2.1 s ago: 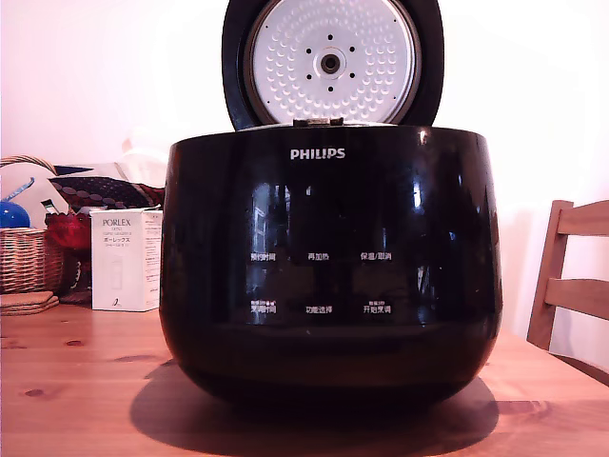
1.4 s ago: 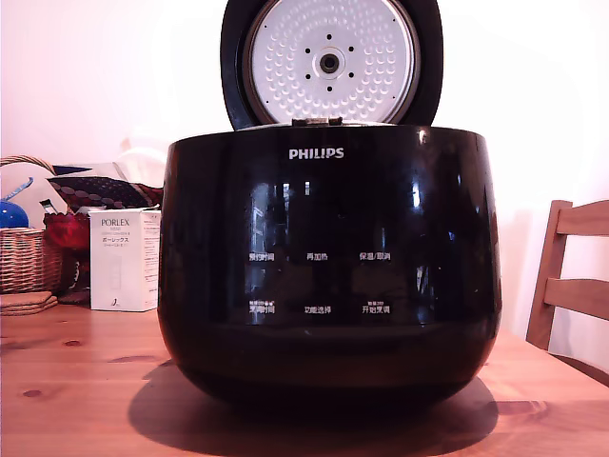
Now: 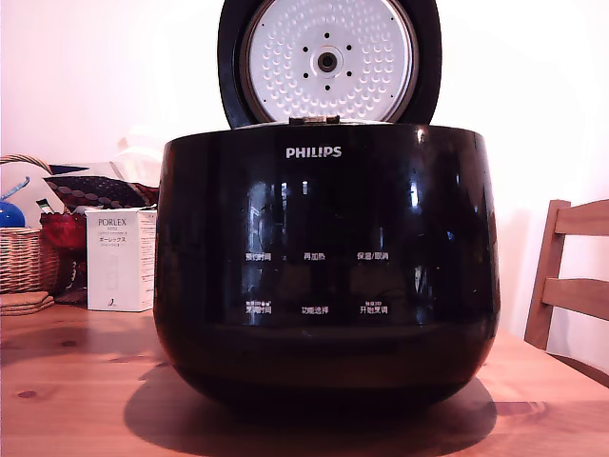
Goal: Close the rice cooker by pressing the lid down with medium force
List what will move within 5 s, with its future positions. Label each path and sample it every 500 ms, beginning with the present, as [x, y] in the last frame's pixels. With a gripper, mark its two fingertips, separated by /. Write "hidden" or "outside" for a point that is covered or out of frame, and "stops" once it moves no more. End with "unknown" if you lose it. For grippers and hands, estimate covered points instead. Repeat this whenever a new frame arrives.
black rice cooker lid: [329, 53] [329, 52] [329, 51] [329, 52] [329, 54] [329, 57] [328, 61] [329, 65] [330, 68] [331, 73] [333, 77]

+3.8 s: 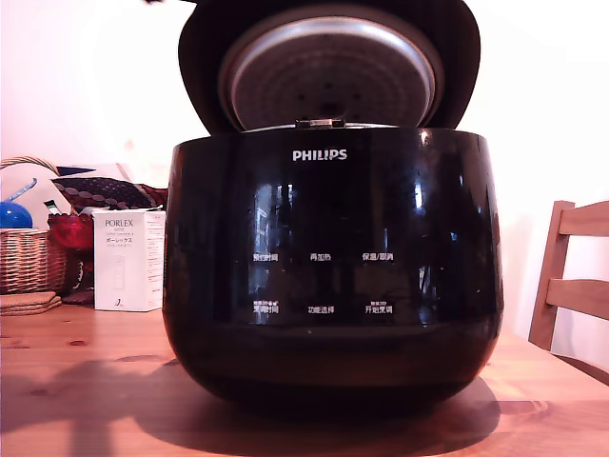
black rice cooker lid: [329, 67] [331, 71] [332, 75] [333, 81] [336, 90] [337, 96] [337, 97] [337, 99] [338, 106] stops
black robot gripper: outside outside outside [260, 48]/[258, 53] [265, 52]/[262, 58] [268, 54]/[266, 60] [270, 51]/[267, 58] [271, 56]/[268, 62] [282, 65]/[279, 70] [289, 67]/[286, 73] [294, 60]/[291, 68]

